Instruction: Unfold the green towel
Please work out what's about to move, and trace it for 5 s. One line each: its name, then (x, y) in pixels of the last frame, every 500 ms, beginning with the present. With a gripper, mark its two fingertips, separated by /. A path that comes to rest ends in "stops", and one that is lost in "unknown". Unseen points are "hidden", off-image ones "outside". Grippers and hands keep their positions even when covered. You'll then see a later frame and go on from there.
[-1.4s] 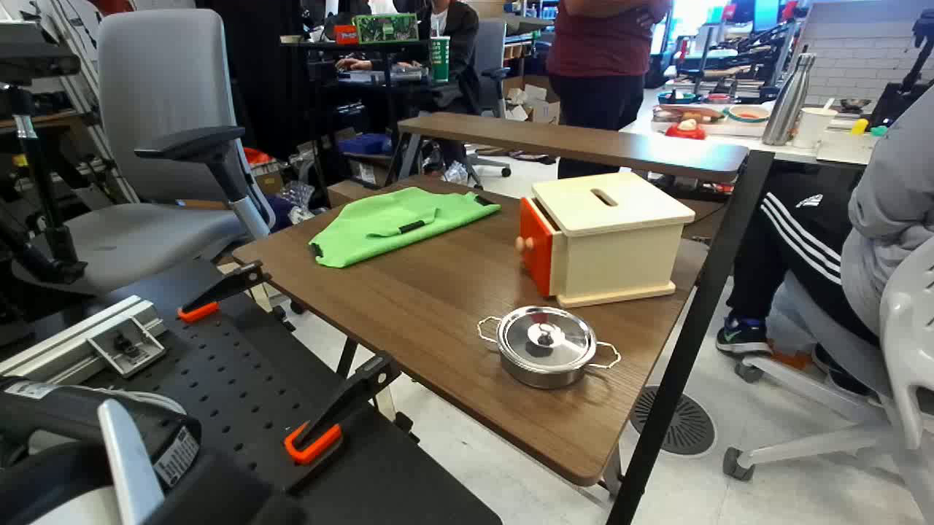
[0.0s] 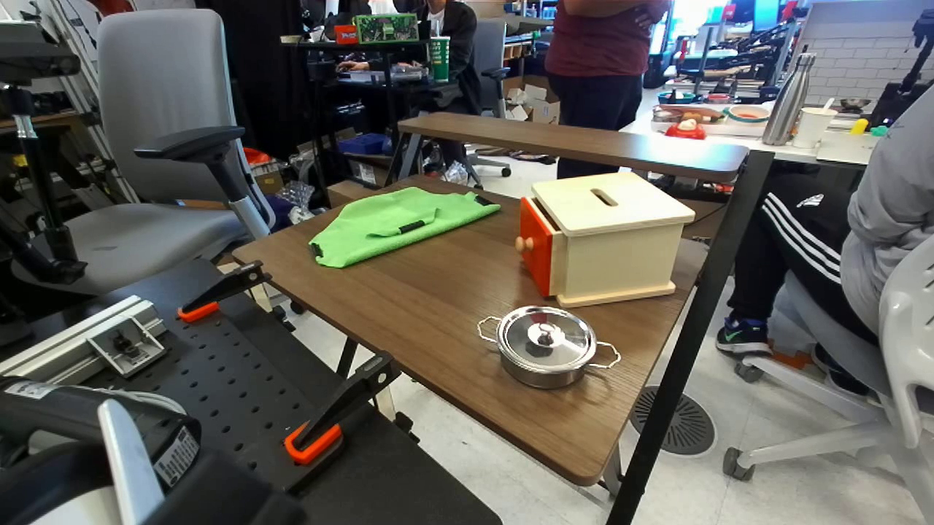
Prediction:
gripper: outside (252, 23)/(236, 16) (307, 106)/(289, 92) (345, 153)/(326, 135) (373, 181)/(352, 162) (389, 199)/(368, 179) (398, 208)/(378, 188) (406, 218)/(384, 198) (416, 225)/(394, 205) (411, 230)/(395, 215) (401, 231)/(397, 227)

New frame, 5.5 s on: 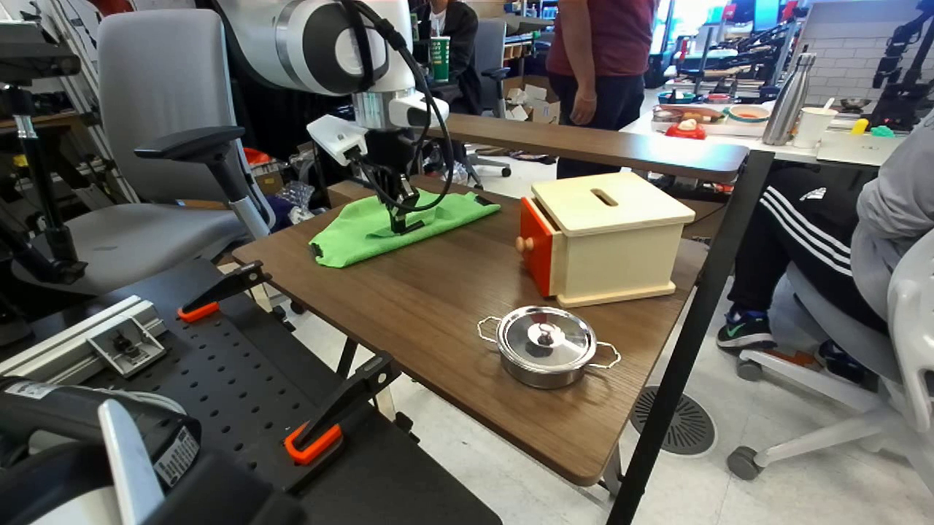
green towel: (397, 225) (397, 225) (397, 222) (397, 220) (397, 217) (397, 219) (397, 222) (397, 228) (397, 234) (397, 239) (399, 248)
gripper: (399, 231)/(399, 230) (403, 234)/(394, 226) (397, 235)/(394, 233) (395, 229)/(394, 228) (385, 193)/(384, 193) (388, 191)/(388, 191) (404, 211)/(403, 211) (401, 232)/(401, 232) (402, 243)/(402, 243) (405, 247)/(405, 246) (413, 268)/(413, 268)

